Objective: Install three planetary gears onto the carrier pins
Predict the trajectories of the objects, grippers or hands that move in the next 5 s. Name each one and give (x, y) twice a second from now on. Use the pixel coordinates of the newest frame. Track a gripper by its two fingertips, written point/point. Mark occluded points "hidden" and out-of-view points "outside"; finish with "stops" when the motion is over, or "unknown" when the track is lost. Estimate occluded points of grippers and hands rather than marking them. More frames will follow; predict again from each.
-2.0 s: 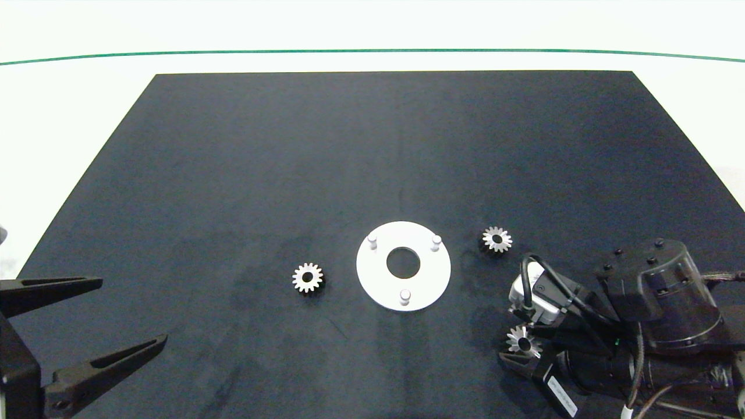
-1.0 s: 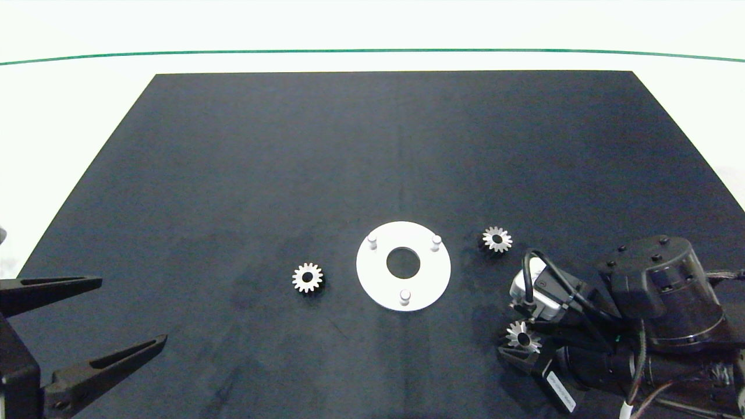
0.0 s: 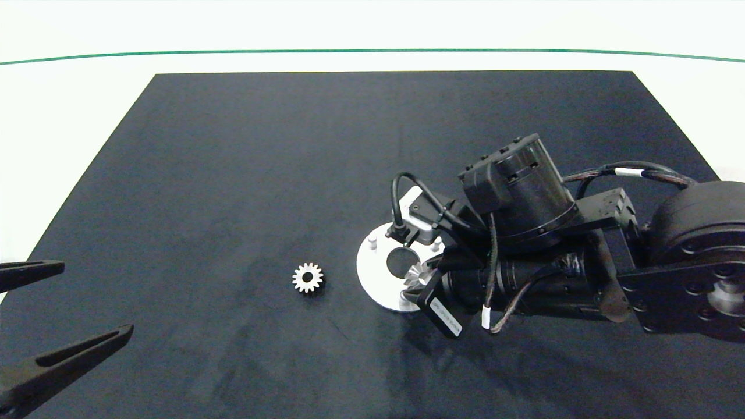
small silver gear: (420, 278) (412, 283) (405, 288) (402, 291) stops
robot's right gripper: (416, 278)/(418, 276) (410, 278)/(411, 276) (402, 288)/(404, 286) (398, 288)/(400, 286) (377, 319)/(417, 259) (394, 300)/(438, 240) (531, 261)/(588, 215) (515, 253)/(567, 220) (486, 254)/(533, 223) (473, 255)/(514, 227) (473, 251)/(507, 228)

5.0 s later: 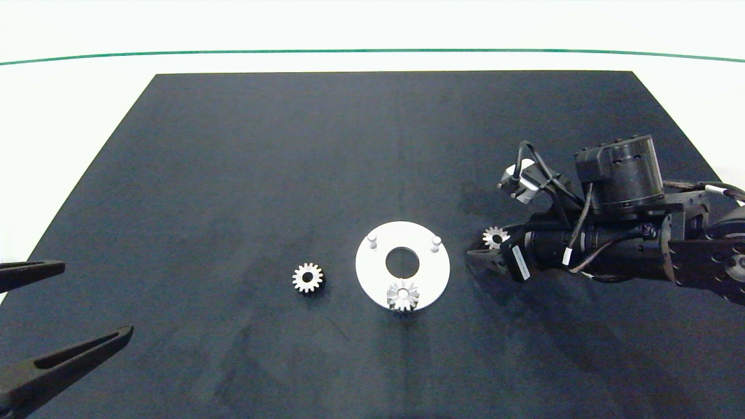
small silver gear: (496, 241) (496, 240) (495, 239) (495, 239) (495, 239) (496, 241) (497, 247) (498, 256) stops
robot's right gripper: (473, 251)/(507, 228) (477, 248)/(504, 230) (482, 243)/(502, 230) (485, 242)/(497, 233) (488, 240)/(495, 236) (491, 241)/(492, 240) (495, 246)/(495, 246) (495, 233)/(495, 233) (472, 249)/(520, 214) (477, 262)/(524, 226) (488, 267)/(534, 234)

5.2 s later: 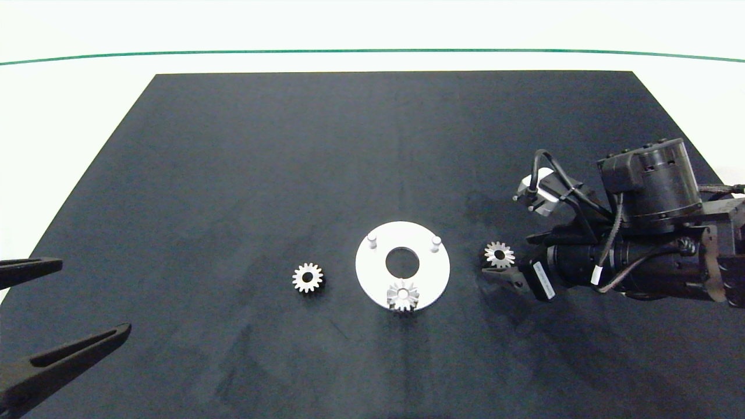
small silver gear: (498, 256) (498, 256) (498, 256) (498, 255) (497, 254) (497, 254) (497, 254) (497, 254) (497, 254) (492, 241) (481, 229)
robot's right gripper: (489, 268)/(531, 237) (486, 265)/(520, 240) (487, 263)/(514, 243) (489, 262)/(509, 247) (490, 260)/(503, 250) (494, 258)/(500, 253) (497, 256)/(497, 255) (497, 256)/(497, 256) (497, 255)/(497, 255) (495, 244)/(495, 244) (481, 228)/(481, 228)

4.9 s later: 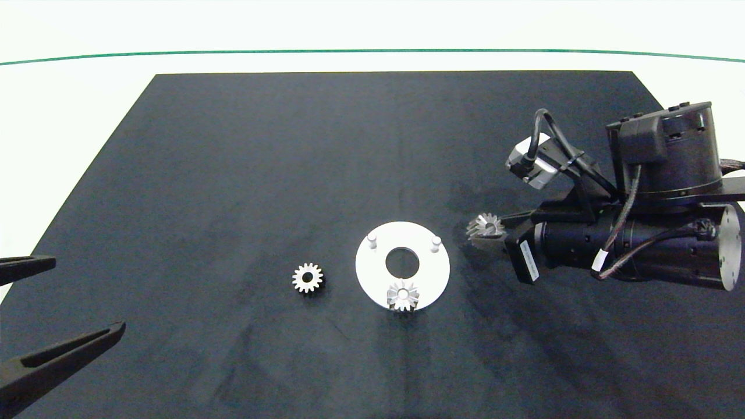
small silver gear: (485, 229) (467, 229) (448, 230) (440, 234) (437, 236) (435, 240) stops
robot's left gripper: (54, 267)/(123, 334) (49, 262)/(120, 328) (45, 260)/(116, 327) (45, 260)/(116, 327) (46, 260)/(118, 327) (47, 260)/(118, 327) (49, 261)/(120, 327) (110, 290)/(170, 352) (205, 276)/(258, 325) (260, 270)/(307, 315) (276, 260)/(322, 301)
robot's right gripper: (486, 229)/(486, 229) (471, 223)/(471, 223) (449, 227)/(449, 227) (441, 233)/(441, 233) (438, 235)/(438, 235) (412, 258)/(457, 219) (424, 251)/(471, 212) (584, 271)/(644, 225) (681, 290)/outside (689, 286)/outside (687, 285)/outside

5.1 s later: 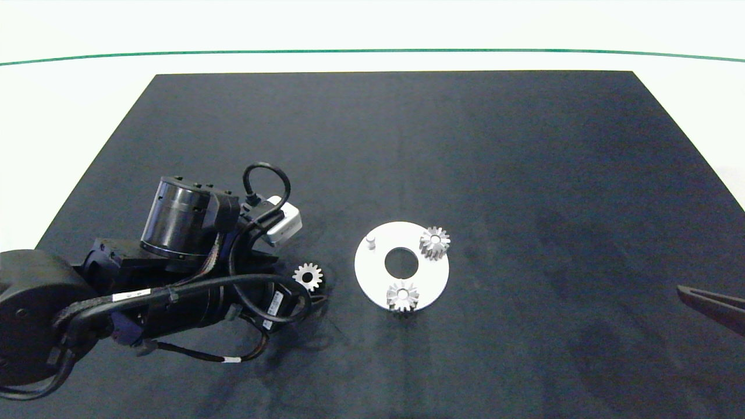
small silver gear: (307, 278) (307, 278) (307, 278) (307, 277) (307, 276) (307, 276) (307, 276) (307, 272) (305, 261) (314, 242) (344, 220)
robot's left gripper: (278, 263)/(322, 301) (287, 269)/(324, 302) (290, 269)/(320, 294) (296, 274)/(319, 294) (302, 277)/(318, 290) (306, 281)/(314, 287) (309, 283)/(311, 285) (310, 285)/(310, 285) (303, 278)/(303, 278) (311, 250)/(311, 250) (353, 226)/(353, 226)
robot's right gripper: (684, 286)/outside (677, 288)/outside (676, 288)/outside (676, 288)/outside (675, 288)/outside (675, 288)/outside (665, 301)/(733, 250) (660, 305)/(727, 253) (663, 306)/(730, 254) (683, 304)/outside (707, 301)/outside

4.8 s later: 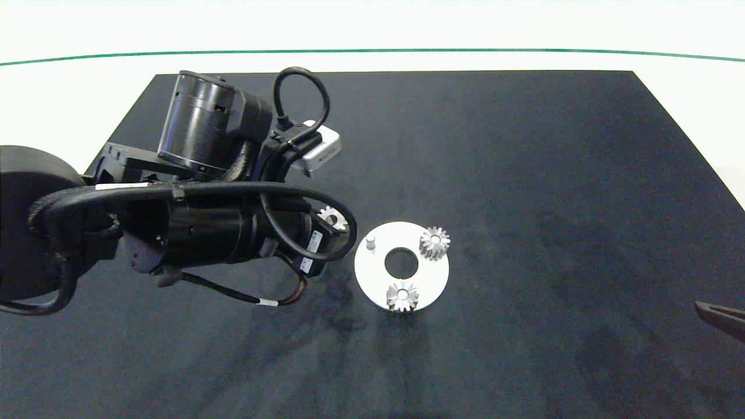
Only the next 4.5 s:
small silver gear: (332, 221) (361, 219) (370, 225) (373, 229) (374, 232) (374, 233) (373, 232) (371, 232) stops
robot's left gripper: (337, 228)/(337, 228) (364, 225)/(364, 225) (372, 230)/(372, 230) (375, 235)/(375, 235) (375, 239)/(375, 239) (374, 240)/(374, 240) (372, 240)/(372, 240) (371, 238)/(371, 238) (349, 219)/(396, 261) (348, 218)/(396, 260)
robot's right gripper: (704, 302)/outside (707, 303)/outside (700, 316)/outside (700, 317)/outside (699, 317)/outside (697, 317)/outside stops

